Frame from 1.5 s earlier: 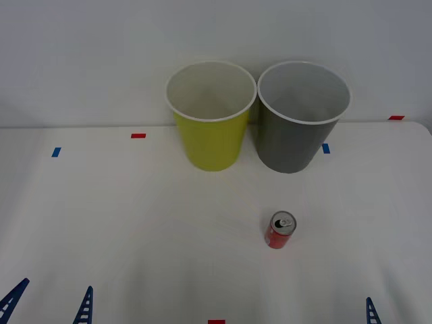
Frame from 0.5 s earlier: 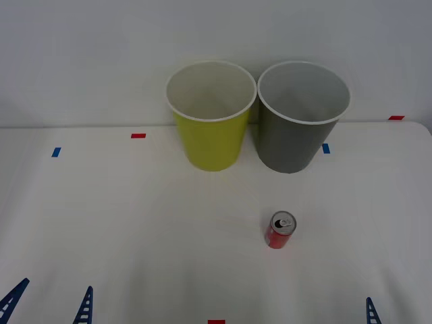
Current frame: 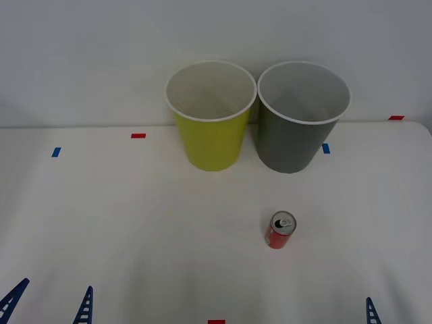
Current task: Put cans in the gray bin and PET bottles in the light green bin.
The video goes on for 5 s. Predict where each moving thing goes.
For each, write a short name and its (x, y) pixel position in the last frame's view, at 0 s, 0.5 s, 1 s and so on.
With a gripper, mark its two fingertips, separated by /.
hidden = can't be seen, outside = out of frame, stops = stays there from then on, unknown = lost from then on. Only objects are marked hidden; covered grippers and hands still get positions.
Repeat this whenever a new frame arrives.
robot's right gripper: (372, 300)/outside (372, 300)/outside (372, 300)/outside (372, 300)/outside (372, 300)/outside (372, 300)/outside (366, 308)/(428, 301) (336, 309)/(392, 295) (313, 302)/(365, 284) (291, 284)/(338, 264) (273, 260)/(317, 242)

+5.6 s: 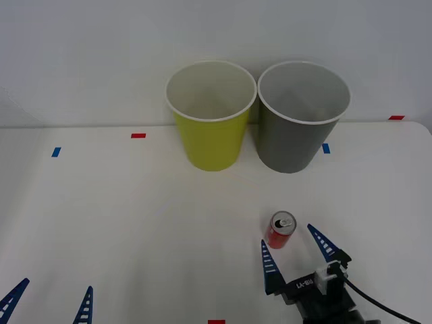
red soda can: (280, 230) (280, 230) (282, 229) (287, 225) (297, 217) (318, 197) (332, 171) (335, 125) (338, 79) (342, 49) (332, 37)
robot's right gripper: (263, 239)/(305, 224) (259, 222)/(300, 209) (264, 216)/(294, 208) (279, 211)/(282, 210) (287, 200)/(291, 200) (311, 181)/(315, 180) (321, 156)/(324, 156) (323, 109)/(326, 109) (331, 57)/(333, 57) (332, 31)/(335, 30) (323, 15)/(326, 14)

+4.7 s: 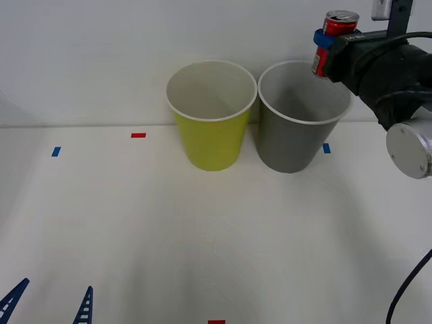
red soda can: (335, 45) (330, 37) (314, 78) (303, 106) hidden hidden hidden hidden hidden hidden hidden
robot's right gripper: (326, 26)/(328, 26) (322, 16)/(324, 15) (313, 18)/(325, 16) (297, 21)/(341, 10) (310, 4)/outside (326, 75)/(376, 63) (333, 130)/(382, 123) (336, 142)/(383, 136) (348, 188)/(392, 183) (362, 213)/(410, 207) (385, 258)/outside

